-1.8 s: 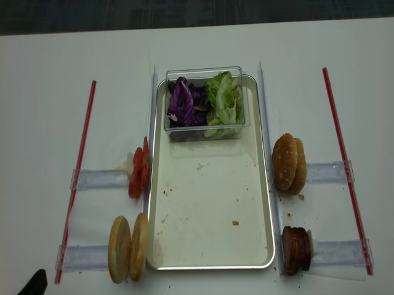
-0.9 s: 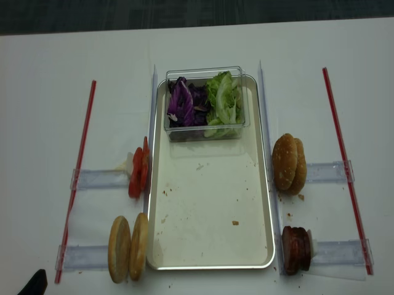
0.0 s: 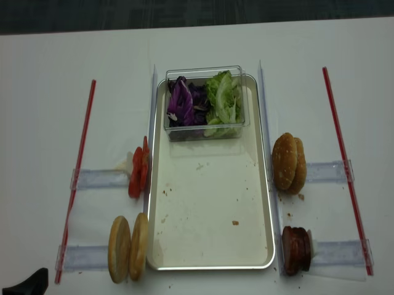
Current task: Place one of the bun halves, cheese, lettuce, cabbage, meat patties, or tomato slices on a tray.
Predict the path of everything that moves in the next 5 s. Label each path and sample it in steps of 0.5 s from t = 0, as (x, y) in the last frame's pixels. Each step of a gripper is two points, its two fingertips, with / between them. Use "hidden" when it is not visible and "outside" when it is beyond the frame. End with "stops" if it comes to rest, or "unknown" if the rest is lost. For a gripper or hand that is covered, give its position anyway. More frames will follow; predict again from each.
robot's left gripper: outside/(12, 265) outside/(35, 224) (6, 225)/(57, 221) (6, 224)/(56, 222) (28, 227)/(71, 227) (75, 229)/(117, 231) (118, 237)/(161, 242) (121, 242)/(161, 246) (124, 252)/(154, 257) (127, 246)/(152, 250) (128, 245)/(140, 246)

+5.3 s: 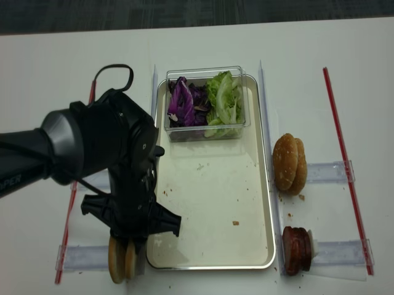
plain bottom bun half: (131, 246) (130, 240) (143, 208) (162, 217) (193, 203) (206, 204) stops
robot's left gripper: (127, 243)/(135, 245) (130, 234)/(136, 235) (146, 205)/(152, 206) (169, 214)/(175, 215) (208, 200)/(214, 201) (225, 204)/(230, 204) (224, 203)/(229, 202) (223, 198)/(227, 197) (220, 197)/(225, 196) (217, 204)/(222, 203) (217, 204)/(222, 203)

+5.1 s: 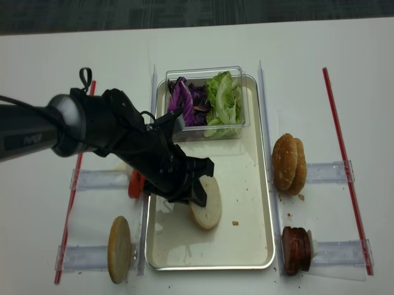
plain bottom bun half: (205, 202) (205, 203) (208, 205) (211, 208) stops
robot's left gripper: (217, 204)/(222, 203) (213, 205)/(226, 202) (208, 209)/(223, 206) (207, 209)/(222, 206) (190, 204)/(206, 203) (178, 196)/(196, 196) (160, 167)/(178, 168) (138, 138)/(157, 140) (71, 140)/(90, 139) (52, 138)/(72, 137) (28, 160)/(53, 160)

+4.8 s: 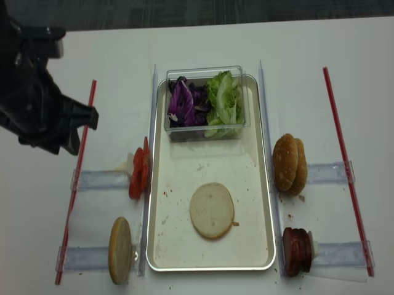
robot's left gripper: (38, 150)/(59, 150) (10, 177)/(41, 177) outside/(3, 196) outside outside outside outside outside outside/(4, 272) outside/(3, 271) outside

